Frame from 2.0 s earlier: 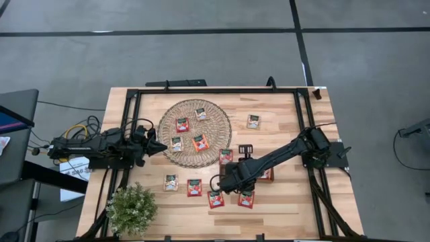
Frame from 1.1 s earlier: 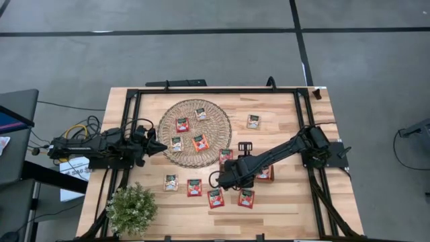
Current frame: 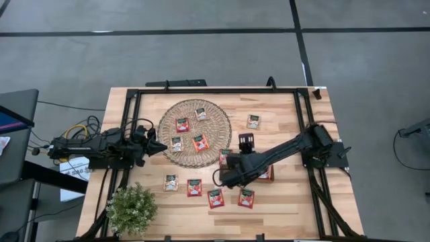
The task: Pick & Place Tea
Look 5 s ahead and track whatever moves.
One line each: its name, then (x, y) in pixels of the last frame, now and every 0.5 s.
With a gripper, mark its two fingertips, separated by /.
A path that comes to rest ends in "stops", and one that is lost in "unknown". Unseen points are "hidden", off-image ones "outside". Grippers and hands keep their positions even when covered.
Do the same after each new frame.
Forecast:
robot's right gripper: (246, 149)/(245, 143) (253, 117)/(253, 110) (253, 114)/(252, 107) (255, 117)/(255, 110) (252, 117)/(253, 110) (256, 122)/(256, 116) (256, 120)/(256, 118) (257, 115)/(257, 114) (253, 116)/(253, 116) (250, 150)/(250, 150) (246, 162)/(246, 162)

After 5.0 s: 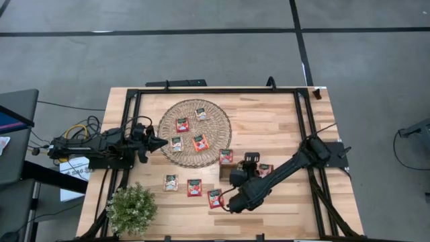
robot's left gripper: (168, 142)/(168, 142) (168, 143)/(168, 143) (168, 143)/(168, 143) (168, 143)/(168, 143) (168, 143)/(168, 143) (168, 143)/(168, 143) (168, 143)/(168, 143) (168, 142)/(168, 142) (166, 140)/(166, 140) (166, 128)/(166, 128) (193, 101)/(193, 101)
robot's right gripper: (246, 162)/(246, 162) (249, 167)/(249, 167) (252, 163)/(252, 163) (250, 160)/(250, 160) (250, 160)/(250, 160) (249, 162)/(250, 158) (247, 160)/(248, 155) (246, 153)/(247, 148) (259, 119)/(262, 114) (276, 124)/(279, 120) (279, 124)/(282, 120)

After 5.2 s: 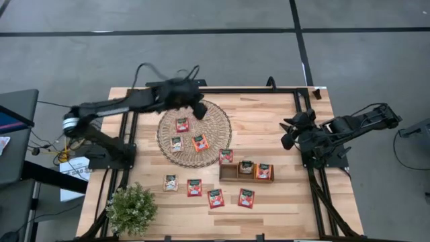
robot's left gripper: (204, 94)/(204, 94) (209, 96)/(209, 96) (210, 108)/(210, 108) (206, 111)/(207, 112) (202, 105)/(206, 109) (199, 106)/(203, 110) (196, 110)/(200, 113) (197, 111)/(198, 113) (197, 111)/(198, 112) (197, 107)/(201, 111) (197, 111)/(200, 115)

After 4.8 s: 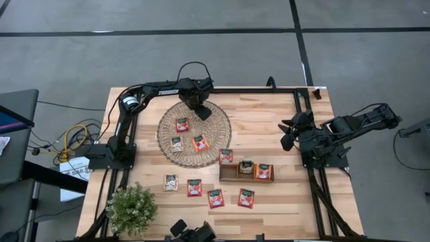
beige tea bag: (201, 113) (201, 112) (200, 110) (209, 108) (222, 109) (231, 121) (231, 122) (230, 123) (229, 124) (230, 124) (233, 121)
robot's left gripper: (196, 110)/(200, 114) (197, 111)/(199, 114) (198, 110)/(198, 110) (199, 100)/(199, 100) (224, 109)/(224, 109) (231, 115)/(231, 115) (230, 116)/(230, 116) (228, 117)/(228, 117) (228, 118)/(228, 118) (228, 117)/(228, 118) (219, 112)/(221, 119)
robot's right gripper: (278, 125)/(281, 122) (278, 125)/(281, 122) (278, 125)/(281, 122) (276, 127)/(279, 124) (255, 127)/(258, 121) (241, 121)/(245, 114) (232, 120)/(236, 112) (231, 117)/(233, 113) (231, 117)/(231, 117) (231, 118)/(231, 118) (234, 115)/(234, 115)

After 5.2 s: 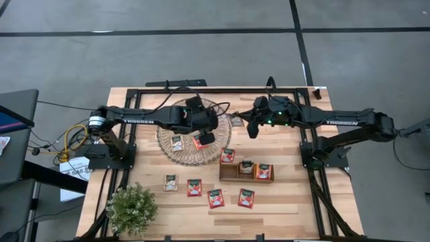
beige tea bag: (236, 120) (241, 139) (246, 158) (247, 165) (247, 167) (245, 166) (245, 168) stops
robot's left gripper: (209, 113)/(212, 121) (203, 119)/(207, 127) (204, 124)/(207, 131) (208, 126)/(211, 133) (208, 127)/(212, 134) (208, 127)/(212, 134) (208, 127)/(212, 134) (208, 127)/(212, 134) (208, 128)/(211, 135) (201, 125)/(205, 132) (183, 122)/(187, 129)
robot's right gripper: (238, 116)/(238, 116) (245, 149)/(245, 149) (252, 160)/(252, 160) (253, 166)/(253, 166) (252, 165)/(252, 165) (249, 163)/(249, 163) (249, 163)/(249, 163) (247, 165)/(251, 160) (251, 139)/(255, 134) (259, 119)/(263, 113) (262, 122)/(267, 115)

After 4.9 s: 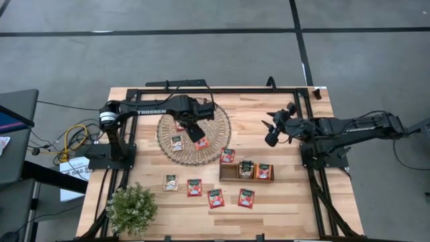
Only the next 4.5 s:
beige tea bag: (177, 143) (177, 143) (177, 143) (177, 144) (177, 143) (177, 141) (178, 139) (190, 135) (210, 136) (219, 136)
robot's left gripper: (187, 122)/(191, 128) (173, 131)/(177, 137) (173, 136)/(177, 142) (172, 135)/(175, 141) (173, 138)/(175, 143) (173, 139)/(174, 141) (174, 137)/(174, 137) (181, 132)/(181, 132) (209, 127)/(209, 127) (219, 128)/(219, 128)
robot's right gripper: (262, 121)/(266, 114) (262, 126)/(266, 119) (262, 127)/(266, 120) (262, 127)/(266, 120) (262, 127)/(266, 121) (262, 127)/(265, 121) (262, 127)/(265, 121) (256, 129)/(259, 123) (239, 136)/(241, 129) (230, 133)/(232, 125)

